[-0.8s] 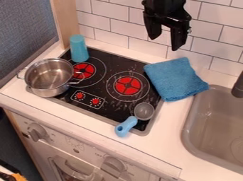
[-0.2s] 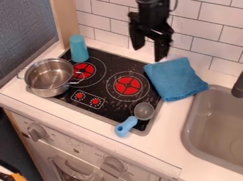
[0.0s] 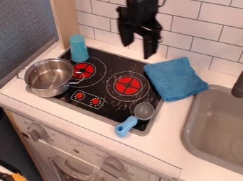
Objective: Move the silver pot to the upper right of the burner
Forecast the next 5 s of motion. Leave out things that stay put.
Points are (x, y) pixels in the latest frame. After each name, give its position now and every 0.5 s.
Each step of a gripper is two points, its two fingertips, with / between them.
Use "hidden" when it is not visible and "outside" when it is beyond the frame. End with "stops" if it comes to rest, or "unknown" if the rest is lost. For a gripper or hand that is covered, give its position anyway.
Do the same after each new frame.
silver two-handled pot: (50, 77) (50, 77) (50, 77) (50, 77) (50, 77) (50, 77) (51, 75) (55, 74) (60, 57) (85, 52) (126, 58)
black robot gripper: (127, 45)/(148, 58) (89, 44)/(109, 57) (59, 57)/(77, 74) (35, 69)/(51, 90) (44, 74)/(58, 96) (51, 80)/(62, 99) (56, 83)/(60, 95) (61, 84)/(62, 94) (65, 68)/(66, 77) (89, 64)/(90, 73) (127, 70)/(126, 79)

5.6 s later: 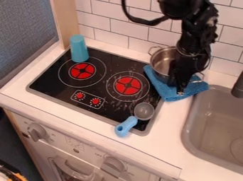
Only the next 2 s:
black robot gripper: (173, 77)/(170, 87) (172, 76)/(173, 92) (163, 56)/(168, 76) (154, 36)/(162, 58) (153, 32)/(161, 55)

